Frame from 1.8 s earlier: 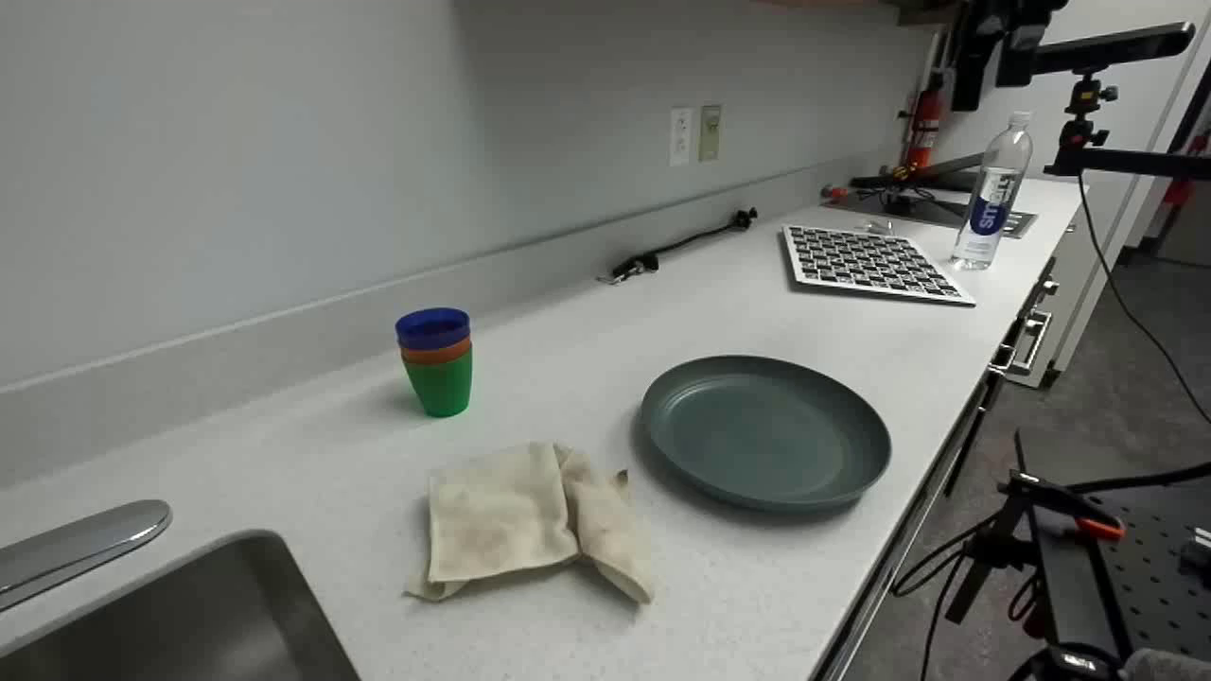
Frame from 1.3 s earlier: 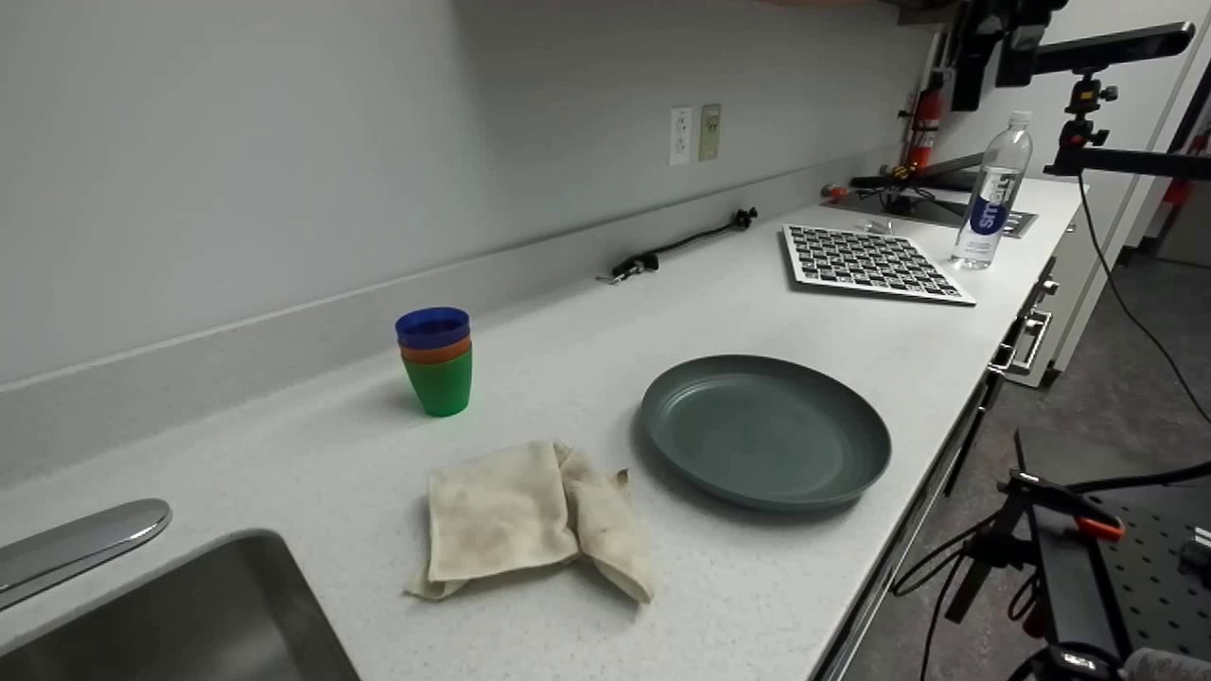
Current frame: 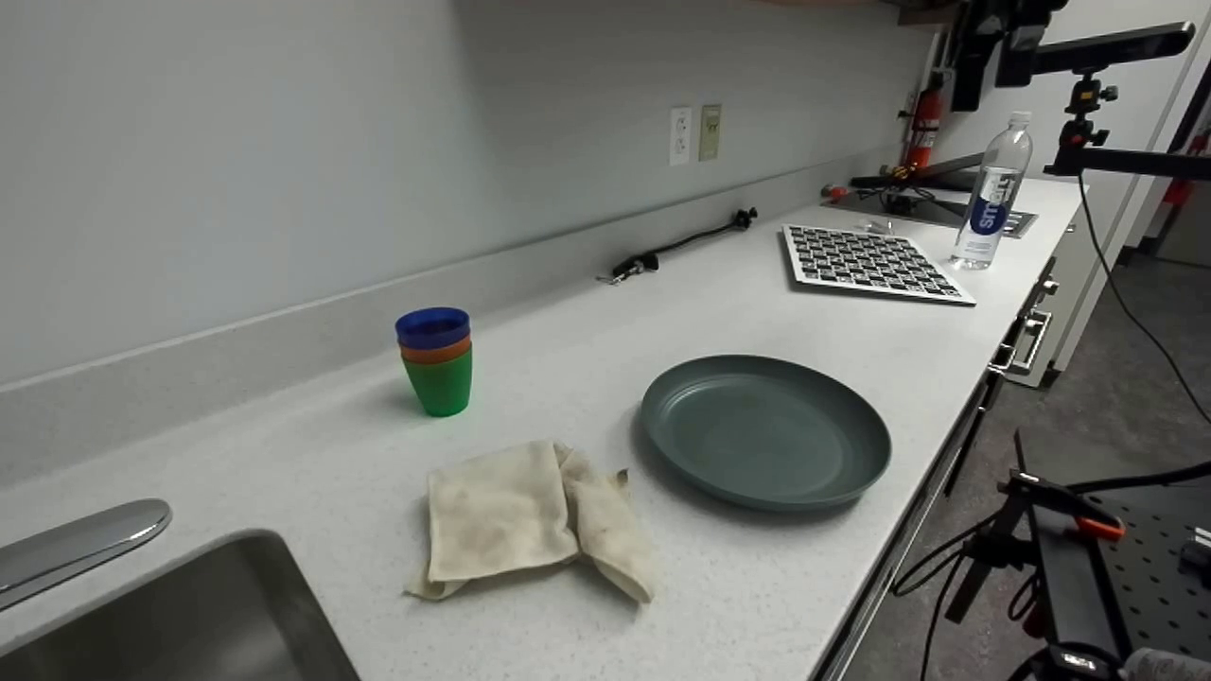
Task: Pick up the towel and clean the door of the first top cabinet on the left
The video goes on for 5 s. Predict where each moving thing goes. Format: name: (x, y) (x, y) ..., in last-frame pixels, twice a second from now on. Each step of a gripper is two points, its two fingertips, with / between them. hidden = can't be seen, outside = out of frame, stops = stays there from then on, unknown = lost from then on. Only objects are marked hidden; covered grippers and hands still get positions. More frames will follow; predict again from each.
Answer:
gripper: (966, 111)/(1010, 91) (966, 111)/(1009, 91) (971, 137)/(1016, 122) (963, 214)/(1015, 217) (886, 284)/(945, 312) (776, 329)/(839, 377) (675, 332)/(730, 391) (672, 335)/(727, 395) (667, 350)/(724, 408) (595, 410)/(654, 467) (534, 455)/(605, 511)

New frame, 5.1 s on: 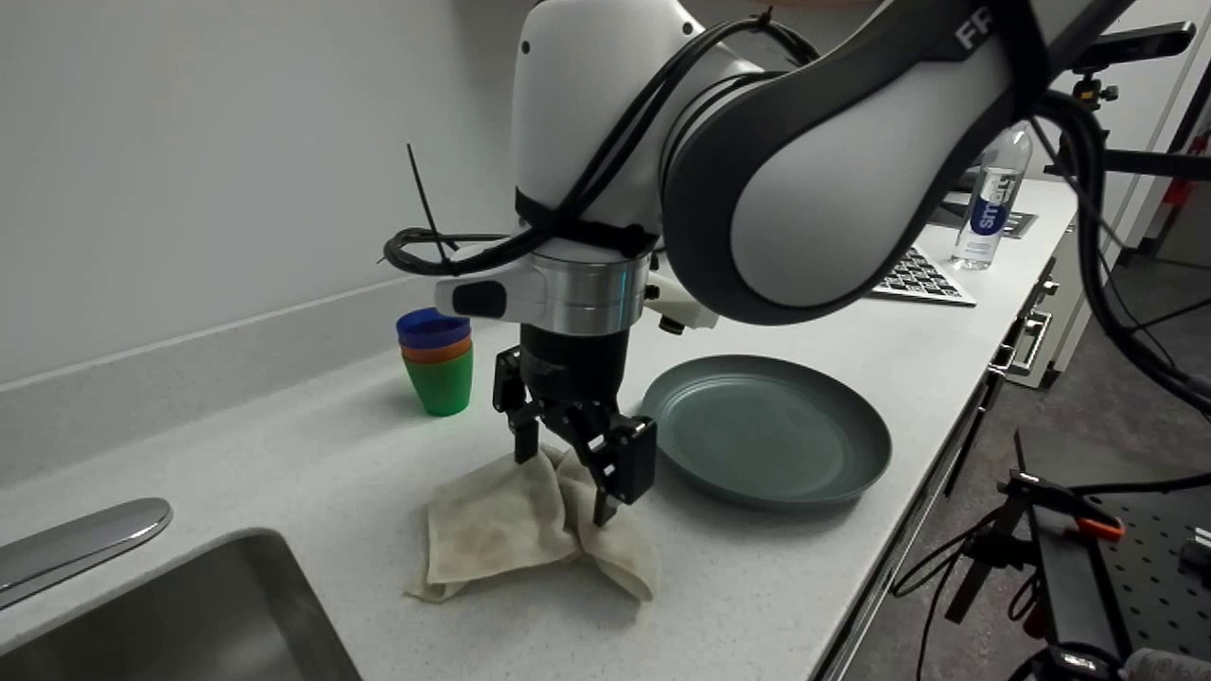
beige towel: (536, 520) (537, 522) (535, 517) (521, 504) (503, 479) (532, 430) (598, 322) (609, 322) (639, 240) (702, 139) (742, 83)
gripper: (528, 458)/(600, 513) (526, 479)/(601, 530) (534, 481)/(602, 526) (542, 469)/(567, 488) (539, 444)/(546, 450) (574, 394)/(582, 401) (638, 288)/(646, 294) (647, 291)/(655, 297) (672, 216)/(679, 222) (745, 116)/(749, 121) (783, 67)/(786, 71)

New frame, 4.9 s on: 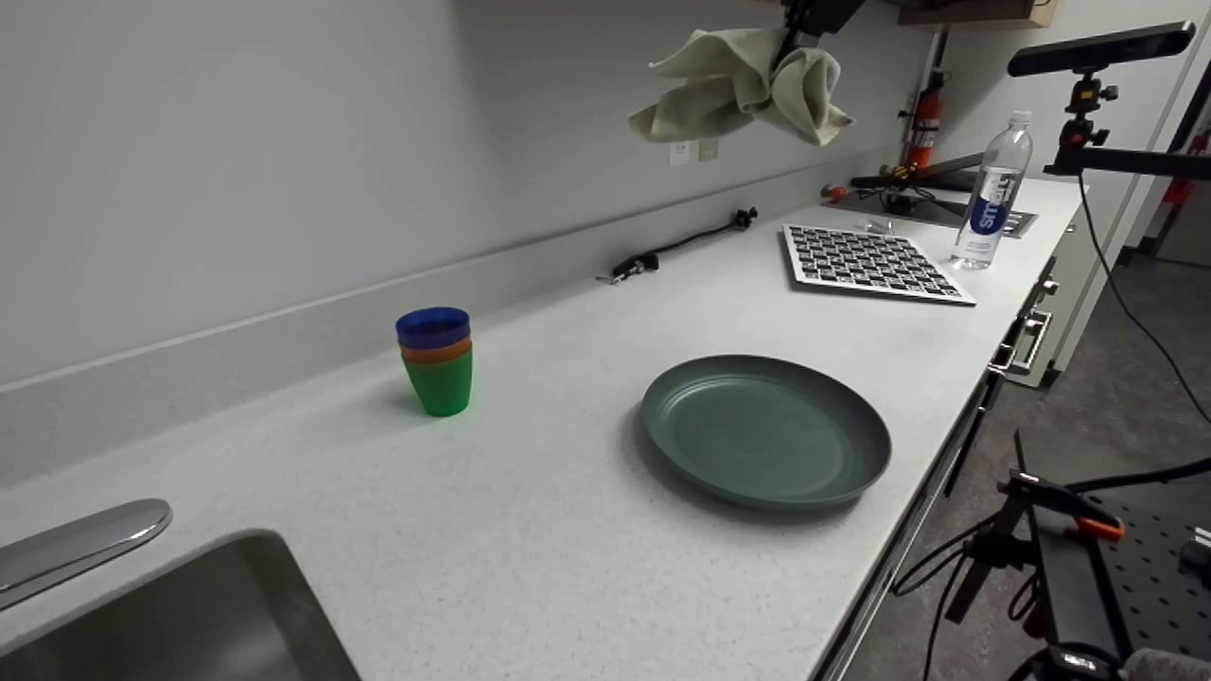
beige towel: (742, 87) (741, 59) (740, 30) (740, 4) hidden hidden hidden hidden hidden hidden hidden
gripper: (780, 72)/(783, 76) (796, 51)/(797, 55) (795, 54)/(796, 57) outside outside outside outside outside outside outside outside

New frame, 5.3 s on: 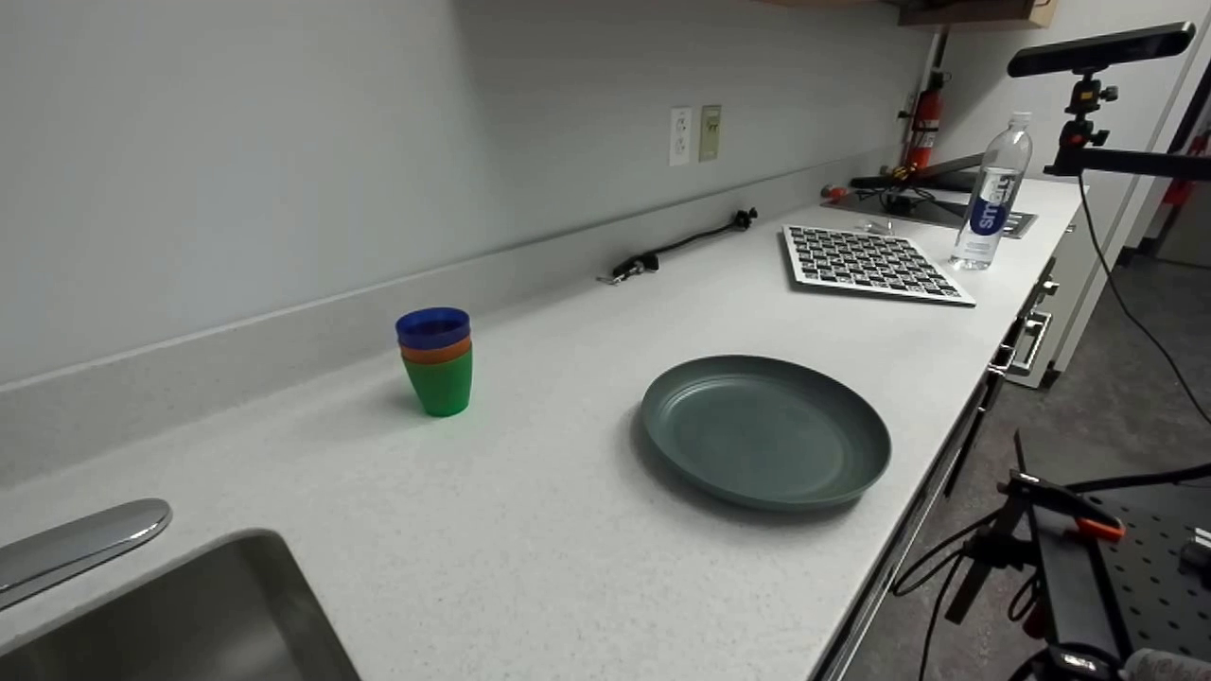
beige towel: hidden hidden hidden hidden (780, 0) (769, 0) hidden hidden (787, 0) (791, 43) (797, 102)
gripper: outside outside outside outside outside outside outside outside outside outside/(812, 4) (814, 89)/(811, 92)

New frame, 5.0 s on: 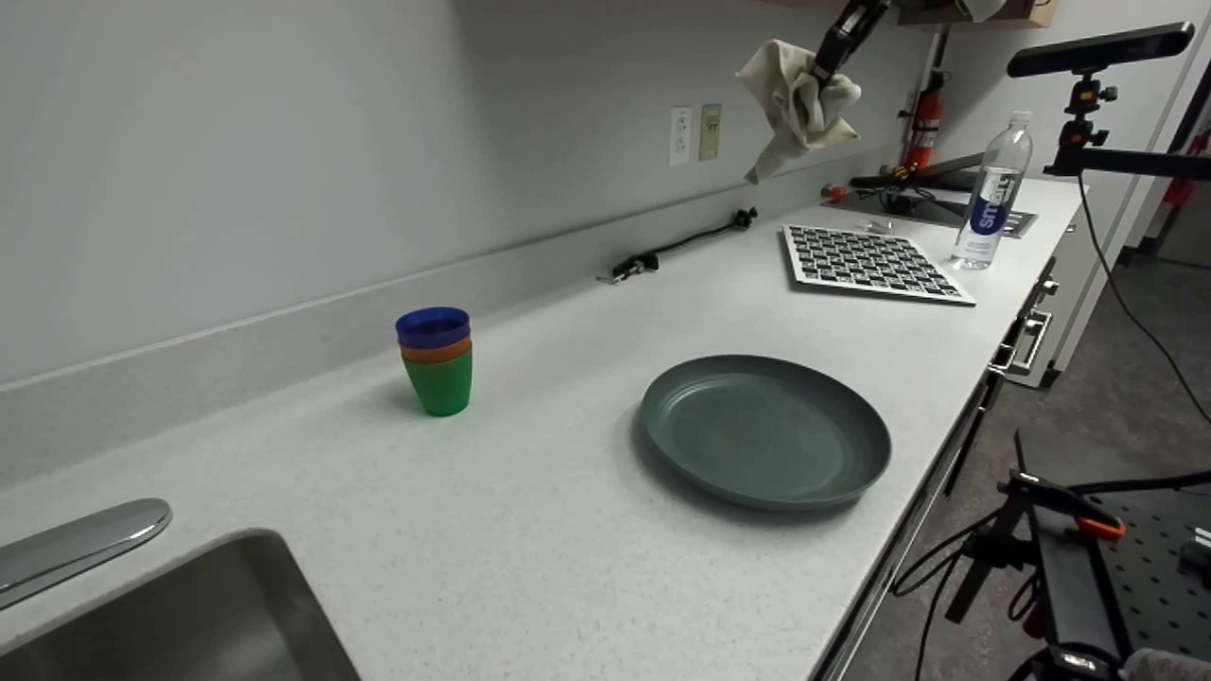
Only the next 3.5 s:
beige towel: (797, 102) (810, 160) (817, 208) (822, 266) (827, 323) (829, 346) stops
gripper: (814, 89)/(811, 92) (826, 144)/(822, 147) (832, 190)/(828, 192) (839, 226)/(834, 228) (852, 212)/(830, 224) (828, 148)/(806, 172) (795, 107)/(783, 132) (798, 103)/(790, 130)

